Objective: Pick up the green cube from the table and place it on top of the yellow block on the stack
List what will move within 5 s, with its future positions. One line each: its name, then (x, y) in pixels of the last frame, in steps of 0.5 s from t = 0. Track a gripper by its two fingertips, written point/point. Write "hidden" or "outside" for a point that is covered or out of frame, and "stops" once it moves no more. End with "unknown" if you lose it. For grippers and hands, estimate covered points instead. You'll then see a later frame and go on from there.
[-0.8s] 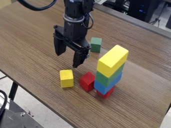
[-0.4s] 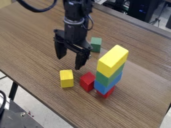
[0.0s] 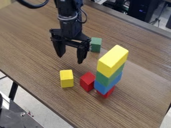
green cube: (96, 45) (96, 45) (96, 45) (96, 45) (95, 45) (94, 44) (89, 46) (83, 28) (82, 21) (90, 32) (98, 42)
black robot gripper: (61, 57)/(80, 63) (77, 52)/(96, 57) (86, 49)/(106, 53) (87, 49)/(106, 53) (87, 48)/(105, 52) (86, 47)/(101, 50) (82, 48)/(96, 50) (74, 30)/(90, 33) (72, 23)/(89, 28) (80, 32)/(97, 39) (88, 41)/(104, 51)

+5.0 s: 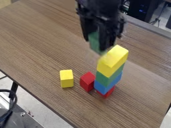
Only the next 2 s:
green cube: (98, 42) (110, 49) (110, 50) (109, 49) (108, 48)
black robot gripper: (88, 41)/(104, 51) (99, 47)/(114, 58) (98, 42)/(117, 55) (94, 33)/(117, 45) (92, 28)/(117, 38)

